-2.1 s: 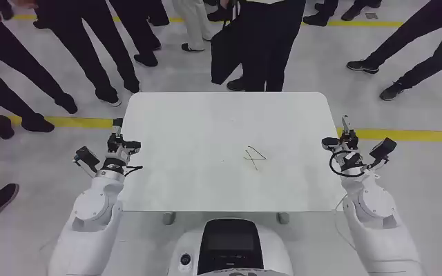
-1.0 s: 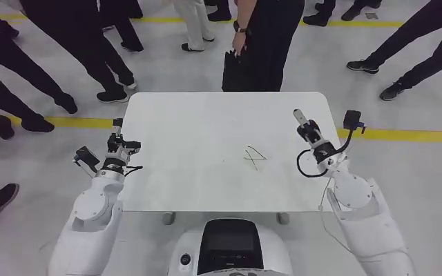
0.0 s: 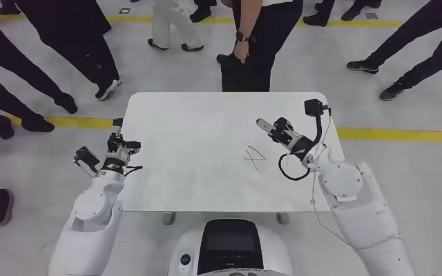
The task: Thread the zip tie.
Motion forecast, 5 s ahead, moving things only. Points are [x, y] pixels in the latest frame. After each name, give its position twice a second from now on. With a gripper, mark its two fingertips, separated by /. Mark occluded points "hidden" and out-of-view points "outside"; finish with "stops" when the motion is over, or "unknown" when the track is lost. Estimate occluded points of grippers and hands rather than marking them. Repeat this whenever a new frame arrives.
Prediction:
robot's right gripper: [257, 121]/[276, 124] [230, 139]/[257, 131] [229, 142]/[259, 132] [231, 152]/[262, 141] [231, 152]/[262, 141] [233, 153]/[265, 140] [235, 156]/[266, 140] [238, 159]/[267, 142] [237, 160]/[267, 142] [238, 160]/[267, 142] [241, 164]/[267, 142]

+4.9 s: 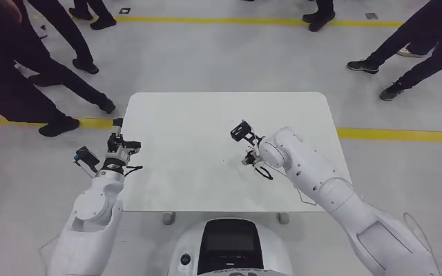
thin black zip tie: [251, 159] [251, 159] [251, 159] [251, 159] [251, 159] [251, 159] [251, 159] [250, 156] [244, 153] [232, 149] [223, 144]
robot's right gripper: [241, 164]/[267, 142] [238, 166]/[265, 148] [238, 162]/[263, 147] [246, 158]/[257, 152] [246, 158]/[256, 153] [247, 157]/[254, 154] [250, 156]/[250, 156] [248, 151]/[249, 151] [246, 151]/[247, 150] [225, 143]/[226, 143] [220, 138]/[221, 138]

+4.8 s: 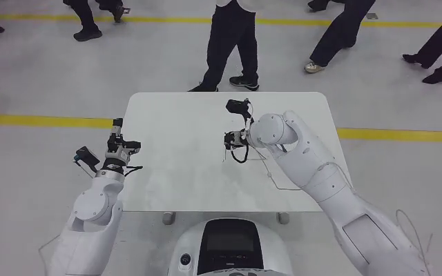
thin black zip tie: [226, 147] [220, 139] [215, 135] [210, 132] [206, 129] [206, 131] [207, 132] [209, 131] [211, 128] stops
robot's left gripper: [133, 143]/[117, 119] [129, 135]/[139, 124] [143, 131]/[173, 136] [161, 133]/[193, 144] [181, 136]/[211, 152] [183, 133]/[212, 149] [184, 132]/[211, 146] [197, 133]/[211, 139] [192, 131]/[209, 141] [184, 127]/[214, 151] [184, 124]/[213, 153]
robot's right gripper: [223, 142]/[224, 142] [218, 134]/[218, 134] [213, 128]/[213, 128] [210, 125]/[211, 125] [205, 123]/[206, 123] [205, 125]/[205, 126] [207, 126]/[207, 126] [208, 125]/[208, 125] [210, 123]/[210, 123] stops

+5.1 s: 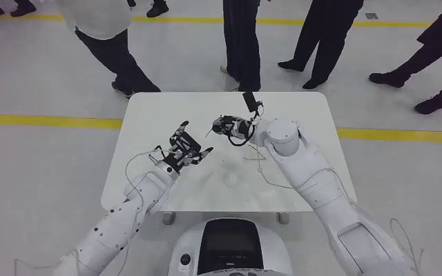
thin black zip tie: [213, 128] [213, 128] [213, 128] [212, 129] [211, 131] [210, 133] [209, 134] [209, 134] [207, 133] [198, 127] [194, 127]
robot's left gripper: [182, 120]/[212, 149] [183, 117]/[212, 146] [189, 119]/[213, 146] [200, 125]/[211, 139] [202, 128]/[210, 138] [204, 131]/[208, 137] [204, 131]/[209, 138] [206, 135]/[206, 135] [204, 133]/[204, 134] [199, 129]/[199, 129] [192, 128]/[193, 128]
robot's right gripper: [213, 122]/[213, 122] [212, 123]/[212, 123] [213, 123]/[213, 123] [213, 123]/[214, 123] [212, 126]/[212, 127] [210, 128]/[210, 128] [210, 129]/[210, 129] [209, 129]/[210, 130] [209, 115]/[220, 134] [215, 108]/[227, 134] [226, 112]/[234, 133]

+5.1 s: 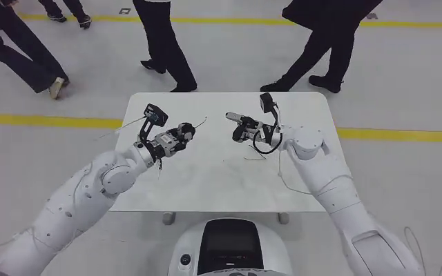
thin black zip tie: [194, 128] [193, 122] [187, 121] [182, 131] [183, 138] [186, 139] [188, 140] [191, 141] stops
robot's left gripper: [194, 128]/[194, 129] [193, 123]/[193, 123] [186, 116]/[186, 116] [176, 139]/[176, 139] [177, 141]/[177, 141] [181, 142]/[181, 142] [187, 145]/[187, 145] stops
robot's right gripper: [227, 113]/[234, 134] [227, 113]/[234, 134] [227, 113]/[234, 134] [227, 113]/[234, 134] [227, 113]/[234, 134] [226, 124]/[226, 144] [226, 124]/[221, 145] [222, 129]/[216, 145] [212, 136]/[210, 143] [208, 140]/[208, 141] [207, 141]/[207, 142]

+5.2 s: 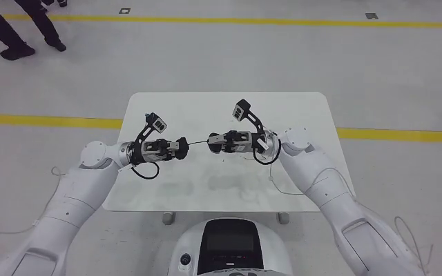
thin black zip tie: [193, 143] [194, 143] [194, 143] [194, 144] [193, 144] [192, 144] [192, 145] [191, 146] [189, 147] [185, 147] [182, 148]
robot's left gripper: [188, 146]/[188, 146] [191, 152]/[181, 140] [192, 156]/[173, 138] [196, 155]/[174, 136] [200, 156]/[180, 137] [199, 148]/[194, 142] [199, 148]/[194, 142] [199, 149]/[194, 143] [197, 148]/[196, 146] [196, 147]/[196, 147] [194, 148]/[193, 148]
robot's right gripper: [207, 141]/[207, 141] [209, 140]/[209, 140] [208, 140]/[208, 140] [204, 141]/[204, 141] [201, 141]/[201, 141] [202, 141]/[202, 141] [201, 146]/[201, 146] [200, 146]/[200, 147] [199, 146]/[199, 147] [201, 143]/[200, 149] [214, 133]/[208, 154]

